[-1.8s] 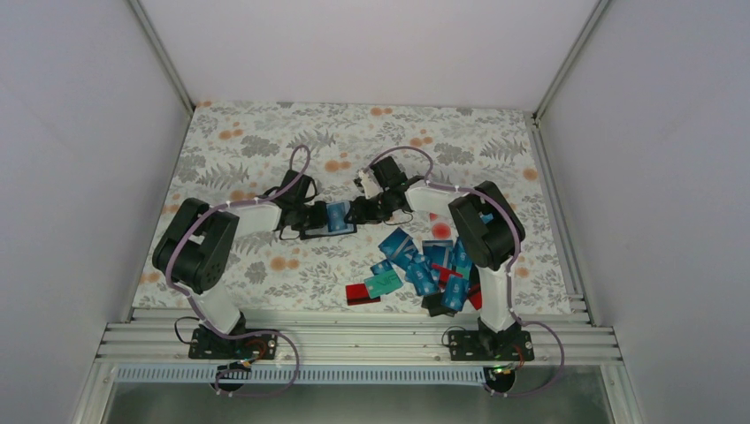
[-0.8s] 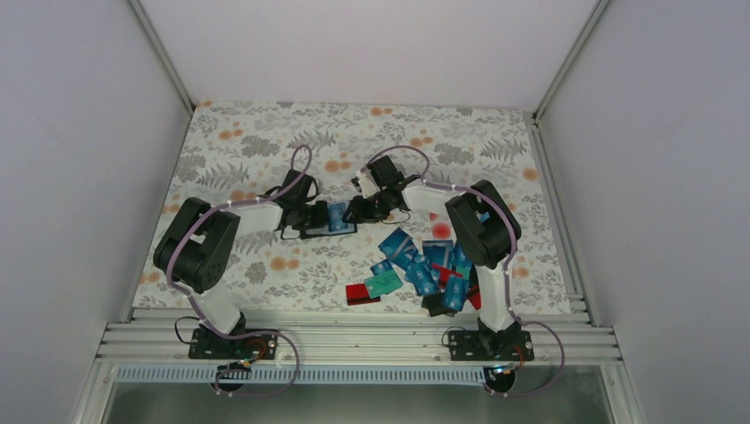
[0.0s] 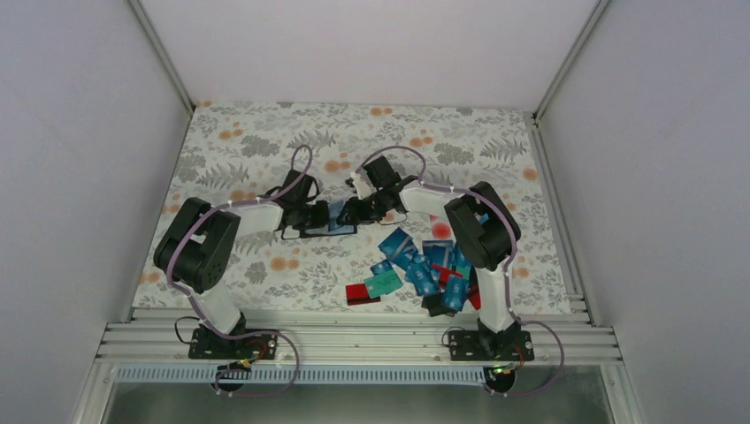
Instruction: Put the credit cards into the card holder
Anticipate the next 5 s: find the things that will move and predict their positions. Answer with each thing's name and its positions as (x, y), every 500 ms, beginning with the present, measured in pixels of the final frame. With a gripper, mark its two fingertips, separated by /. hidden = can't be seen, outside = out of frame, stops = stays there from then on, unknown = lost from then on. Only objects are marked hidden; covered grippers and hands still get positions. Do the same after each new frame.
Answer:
robot's left gripper: (328, 219)/(329, 219) (323, 221)/(324, 221) (295, 224)/(295, 223) (278, 225)/(279, 225) (303, 224)/(307, 224) (353, 234)/(362, 237) (400, 254)/(402, 254) (413, 266)/(414, 266) (414, 266)/(415, 267) (409, 265)/(410, 265) (406, 259)/(407, 260)
robot's right gripper: (338, 222)/(344, 222) (326, 218)/(332, 217) (310, 220)/(317, 218) (291, 229)/(298, 228) (335, 211)/(347, 208) (399, 252)/(422, 252) (417, 277)/(444, 282) (424, 278)/(450, 288) (416, 276)/(439, 287) (412, 279)/(432, 288) (407, 280)/(427, 288)

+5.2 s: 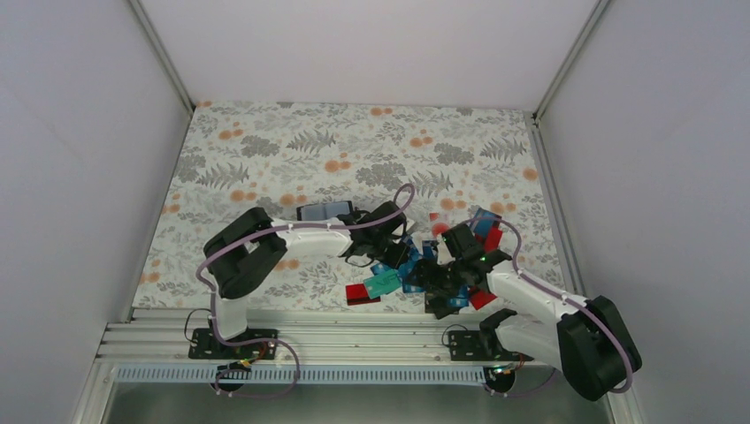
blue credit card: (410, 276) (408, 276) (406, 275) (405, 275) (406, 275) (406, 274) (407, 272) (407, 270) (396, 248) (367, 222) (338, 214)
robot's left gripper: (406, 260)/(407, 260) (404, 264)/(405, 264) (398, 265)/(399, 265) (393, 268)/(394, 268) (393, 278)/(394, 279) (395, 278)/(396, 279) (397, 278)/(397, 278) (397, 279)/(398, 279) (375, 251)/(376, 251) (311, 215)/(312, 215) (287, 215)/(288, 215)
robot's right gripper: (406, 281)/(425, 288) (402, 282)/(420, 289) (400, 283)/(417, 290) (401, 285)/(418, 292) (398, 282)/(414, 291) (398, 278)/(412, 287) (397, 277)/(407, 283) (404, 276)/(408, 277) (403, 253)/(404, 253) (366, 223)/(366, 223) (341, 220)/(342, 221)

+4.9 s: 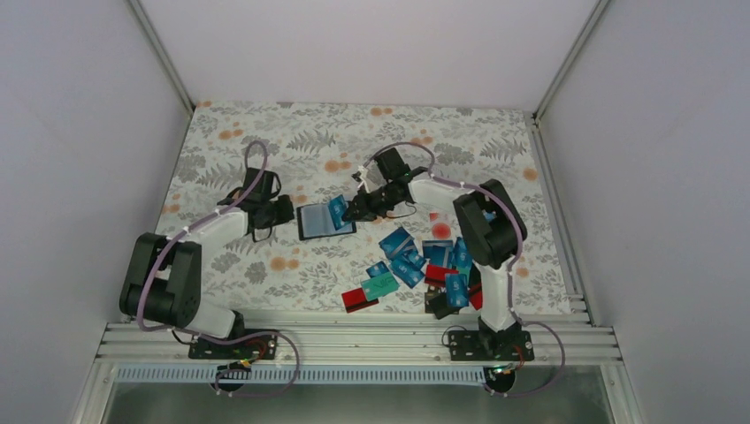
blue credit card: (339, 212) (336, 217) (333, 218) (332, 220) (334, 221) (333, 221) (330, 219) stops
robot's left gripper: (288, 211)/(289, 211) (290, 218)/(291, 218) (294, 218)/(295, 218) (295, 218)/(295, 218) (295, 218)/(296, 217) (296, 217)/(297, 217) (297, 217)/(298, 217) (298, 218)/(299, 218) (299, 222)/(299, 222) stops
robot's right gripper: (343, 219)/(344, 219) (340, 226)/(341, 226) (337, 225)/(338, 226) (338, 227)/(338, 227) (340, 227)/(341, 227) (340, 228)/(340, 228) (336, 223)/(336, 224) (332, 223)/(333, 223) (329, 225)/(330, 225) (324, 230)/(326, 231) (321, 230)/(329, 233)

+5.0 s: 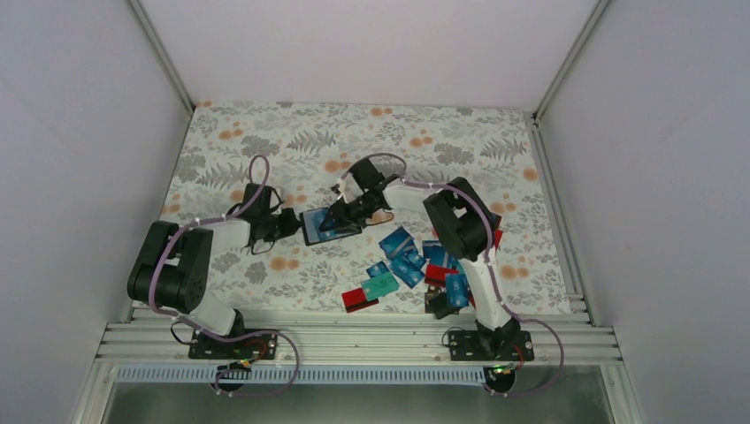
black card holder: (330, 223) (338, 220) (343, 217) (346, 215) (347, 215) stops
blue credit card: (325, 221) (334, 220) (341, 219) (345, 218) stops
robot's left gripper: (298, 224)/(299, 224) (299, 225)/(299, 225) (297, 227)/(298, 227) (297, 231)/(298, 230) (307, 233)/(308, 233) (317, 230)/(318, 230) (326, 229)/(326, 229) stops
robot's right gripper: (321, 230)/(330, 233) (326, 229)/(343, 230) (330, 225)/(351, 223) (333, 221)/(356, 217) (331, 218)/(353, 214) (326, 218)/(349, 217) (322, 219)/(349, 218) (329, 218)/(357, 214) (349, 210)/(360, 210) (352, 215)/(354, 215) (353, 215)/(354, 216)

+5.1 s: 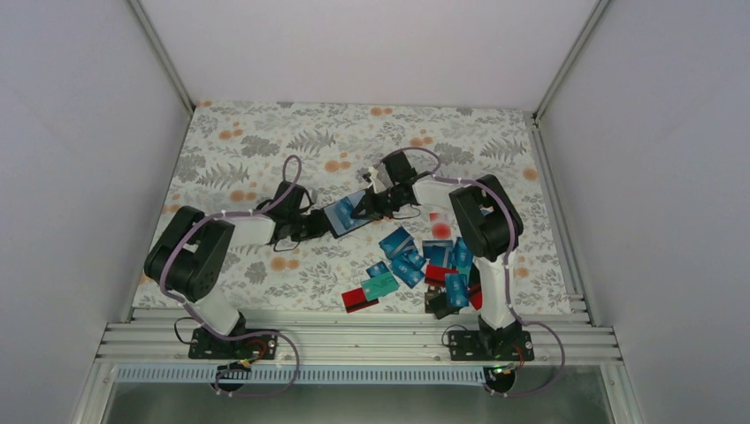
black card holder: (353, 213) (353, 213) (355, 213) (358, 213) (353, 215) (336, 220) stops
blue credit card: (346, 213) (347, 213) (348, 214) (348, 214) (344, 217) (327, 224) stops
robot's left gripper: (328, 228)/(329, 228) (329, 227)/(330, 227) (330, 227)/(331, 227) (330, 227)/(331, 226) (324, 228)/(325, 228) (304, 228)/(305, 228) (313, 224)/(313, 224) stops
robot's right gripper: (352, 216)/(353, 216) (347, 219)/(347, 219) (343, 219)/(356, 222) (342, 221)/(360, 221) (327, 227)/(346, 224) (311, 234)/(331, 230) (311, 232)/(332, 229) (312, 234)/(331, 230) (313, 234)/(333, 230) (315, 224)/(339, 217) (319, 215)/(343, 208)

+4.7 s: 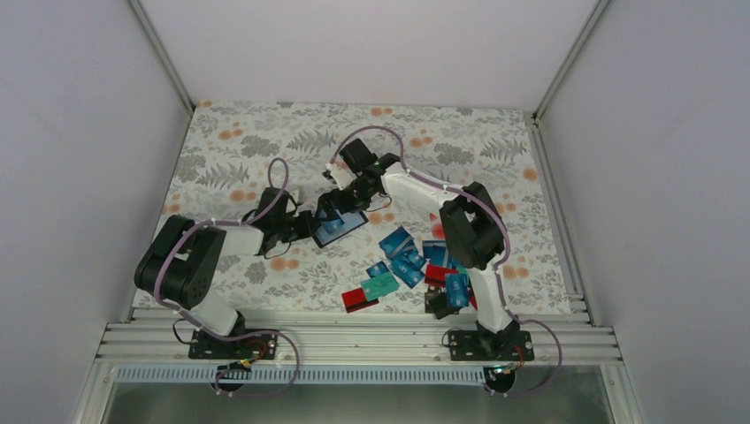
blue credit card: (329, 220) (326, 221) (325, 223) (324, 224) (322, 226) (321, 228) (320, 228) stops
robot's left gripper: (319, 224)/(319, 223) (314, 226)/(315, 226) (300, 232)/(301, 232) (304, 230)/(305, 230) (304, 229)/(305, 228) (296, 227)/(297, 226) (311, 245)/(312, 245) (318, 257)/(318, 257) (323, 250)/(324, 250) (318, 248)/(319, 248) (307, 243)/(308, 243)
robot's right gripper: (317, 219)/(341, 212) (318, 215)/(342, 208) (314, 222)/(337, 215) (311, 227)/(332, 219) (309, 233)/(330, 225) (312, 224)/(335, 215) (316, 198)/(332, 194) (309, 207)/(312, 206) (311, 215)/(312, 215) (308, 219)/(310, 218) (304, 204)/(312, 203)

